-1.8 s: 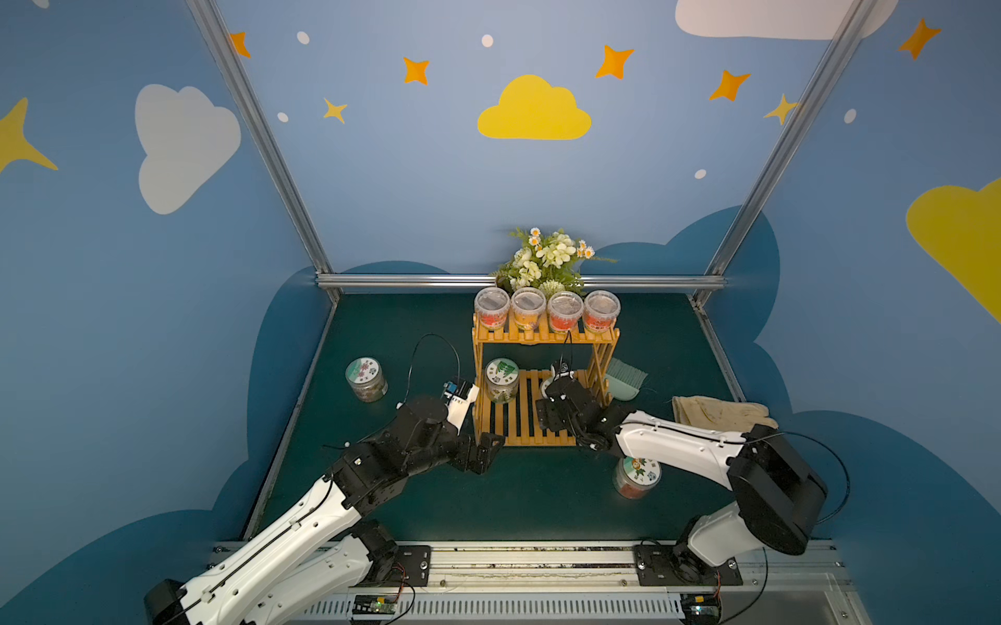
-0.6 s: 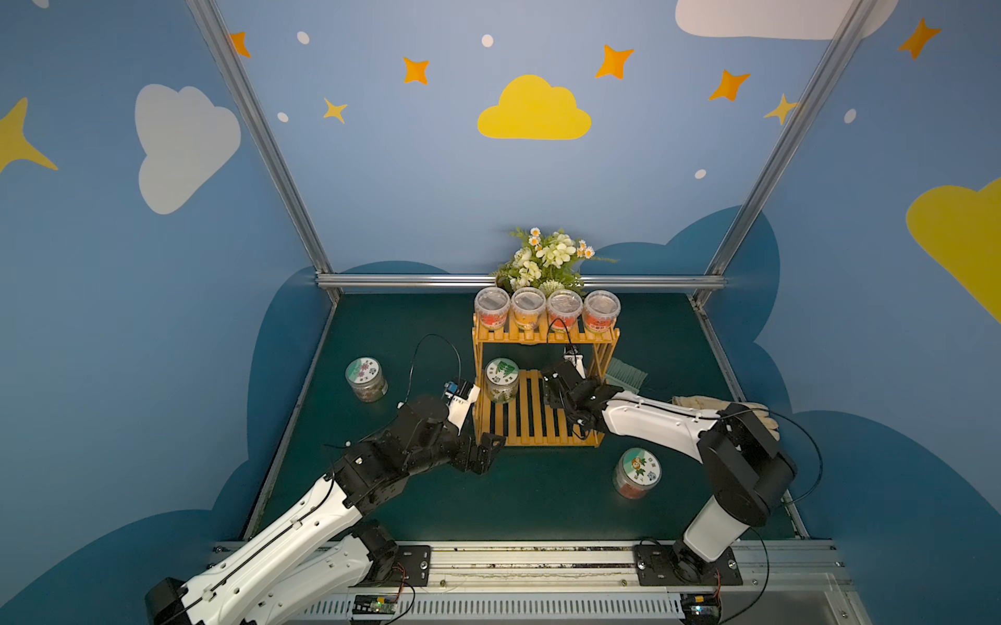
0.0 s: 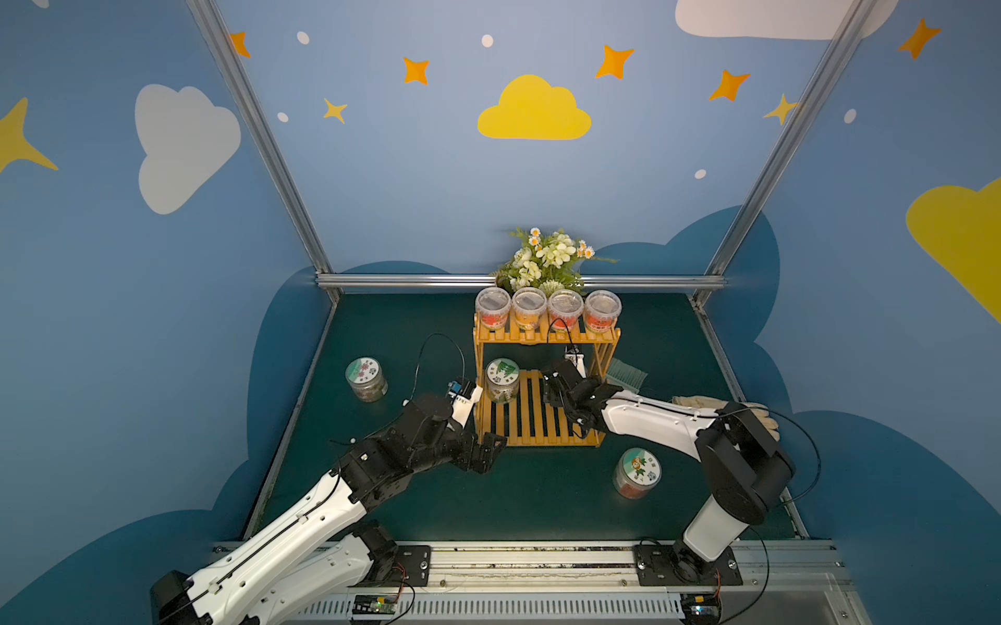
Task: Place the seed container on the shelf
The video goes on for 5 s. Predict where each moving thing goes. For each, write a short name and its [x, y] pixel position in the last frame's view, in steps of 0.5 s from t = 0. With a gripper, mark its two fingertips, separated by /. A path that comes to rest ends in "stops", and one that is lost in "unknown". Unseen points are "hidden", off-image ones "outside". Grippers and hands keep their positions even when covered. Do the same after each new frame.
left gripper: [505, 438]/[493, 461] [506, 436]/[493, 460] [506, 436]/[491, 459] [505, 436]/[491, 459] [504, 436]/[490, 459] [502, 438]/[487, 463] [501, 443]/[484, 468] [522, 468]/[500, 490] [544, 487]/[518, 507] [551, 477]/[522, 502] [551, 476]/[522, 501]
right gripper: [546, 386]/[585, 381] [546, 386]/[586, 381] [546, 386]/[588, 381] [545, 386]/[589, 381] [546, 390]/[590, 384] [546, 403]/[590, 394] [561, 424]/[593, 423] [594, 445]/[622, 454] [622, 461]/[648, 478] [621, 463]/[646, 482] [619, 465]/[643, 485]

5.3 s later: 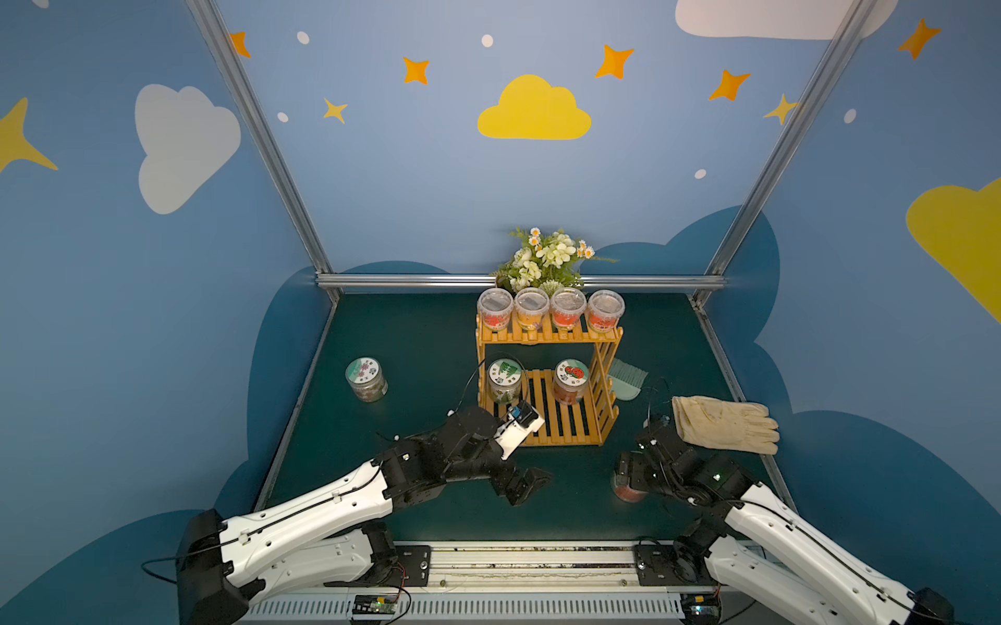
seed jar with orange and green label: [633, 477] [605, 494] [580, 496] [554, 498] [550, 498] [550, 491] [546, 456] [532, 430] [521, 425] [517, 428] [516, 431]
left gripper: [551, 475]/[522, 500] [541, 463]/[513, 491] [530, 473]/[504, 501] [520, 484]/[495, 511] [518, 485]/[493, 512] [516, 478]/[492, 505] [508, 448]/[490, 477] [495, 441]/[481, 469] stops
right gripper: [619, 466]/[641, 486] [593, 495]/[616, 481] [569, 503]/[586, 481] [546, 511]/[555, 481] [541, 512]/[550, 481] [540, 505]/[551, 474] [536, 465]/[552, 440] [519, 440]/[541, 418] [506, 433]/[532, 413] [504, 436]/[529, 415] [504, 444]/[527, 419]

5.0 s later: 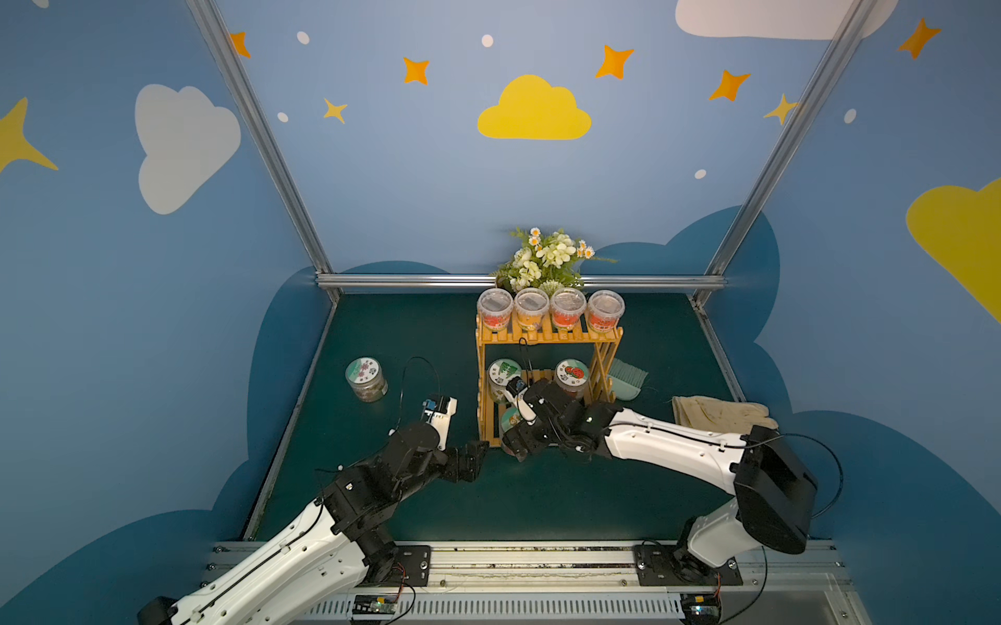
seed jar with orange and green label: [516, 431] [515, 428] [511, 420] [509, 415] stops
left gripper: [488, 444]/[475, 473] [488, 444]/[475, 473] [487, 444]/[475, 473] [486, 444]/[474, 473] [486, 444]/[474, 473] [486, 444]/[474, 473] [483, 441]/[472, 471] [448, 405]/[446, 434] [393, 353]/[401, 379] [374, 349]/[384, 370] [375, 347]/[384, 371]
right gripper: [504, 444]/[527, 419] [504, 440]/[526, 415] [500, 432]/[523, 408] [495, 427]/[521, 404] [495, 427]/[521, 403] [500, 430]/[526, 405] [502, 431]/[527, 407] [510, 447]/[534, 441] [511, 465]/[536, 485] stops

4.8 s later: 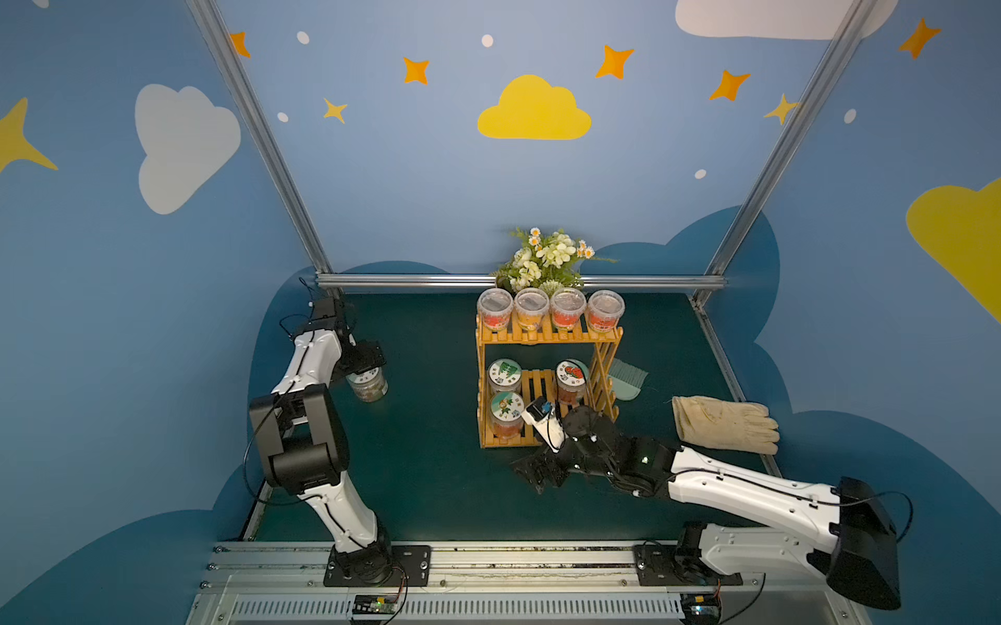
seed jar with pale flower label: [366, 380] [366, 380] [380, 369] [426, 395] [494, 467] [510, 488] [512, 495] [511, 502] [505, 509] stops
left gripper: [375, 347]/[385, 370] [375, 347]/[383, 373] [388, 343]/[396, 370] [436, 377]/[431, 411] [510, 452]/[486, 482] [530, 476]/[502, 502] [535, 486]/[508, 509] [538, 495]/[511, 516] [526, 497]/[502, 520] [510, 491]/[487, 515] [503, 490]/[482, 518]
right gripper: [513, 467]/[538, 489] [511, 469]/[536, 491] [523, 457]/[546, 483] [540, 447]/[566, 480] [558, 459]/[585, 495] [560, 473]/[587, 507] [558, 486]/[586, 517] [556, 498]/[584, 526] [548, 507]/[577, 531] [528, 522]/[558, 535] [517, 525]/[541, 520]

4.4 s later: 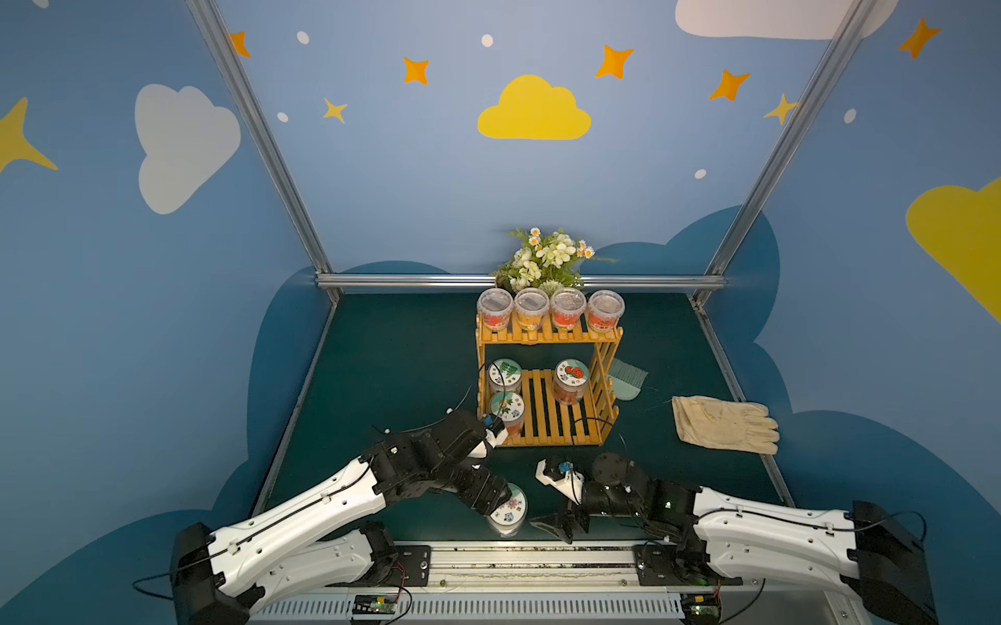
seed jar with pale flower label: [505, 509] [505, 509] [505, 509] [505, 509] [530, 481] [556, 453] [569, 434] [571, 431] [569, 427] stops
left gripper: [511, 491]/[488, 514] [505, 490]/[483, 517] [498, 490]/[479, 520] [491, 489]/[474, 523] [506, 485]/[486, 517] [520, 482]/[498, 510] [535, 483]/[510, 509] stops
right gripper: [530, 522]/[561, 537] [519, 524]/[544, 523] [508, 527]/[527, 508] [497, 530]/[510, 494] [520, 497]/[540, 470] [542, 465]/[570, 447] [552, 442]/[586, 431] [552, 438]/[588, 428] [551, 430]/[588, 423] stops

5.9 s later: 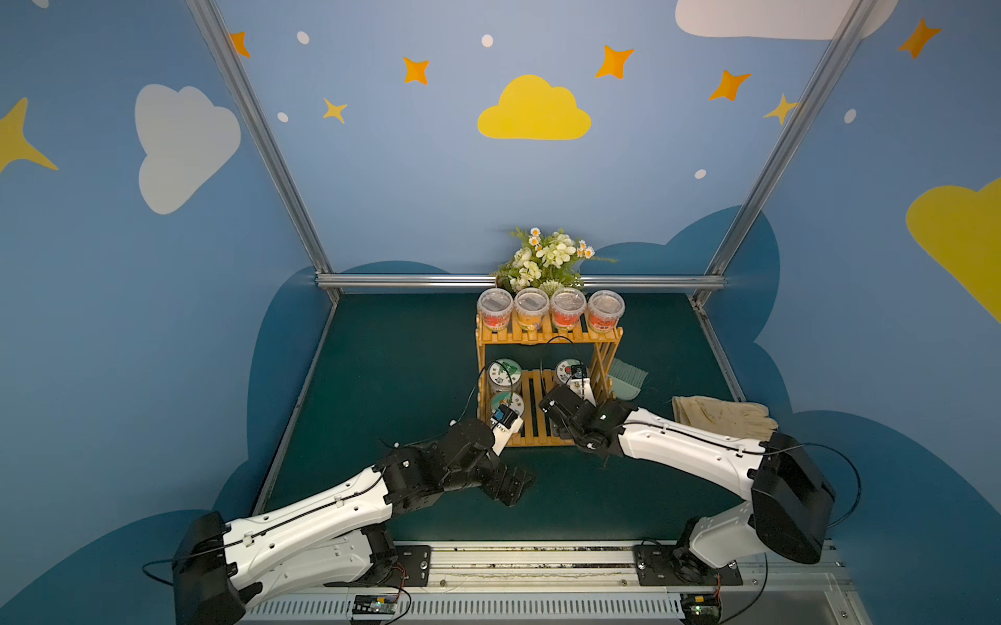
left gripper: [533, 477]/[510, 505] [533, 474]/[512, 503] [533, 471]/[512, 501] [531, 468]/[508, 498] [528, 465]/[505, 496] [528, 466]/[504, 497] [527, 467]/[504, 498] [531, 471]/[507, 501] [532, 472]/[508, 502] [524, 457]/[502, 489] [514, 438]/[494, 472]
right gripper: [549, 423]/[588, 417] [549, 423]/[588, 417] [550, 423]/[589, 417] [552, 422]/[590, 416] [551, 421]/[590, 415] [552, 420]/[591, 414] [552, 419]/[591, 413] [551, 419]/[592, 413] [552, 419]/[595, 413] [583, 407]/[613, 415] [622, 392]/[635, 417]

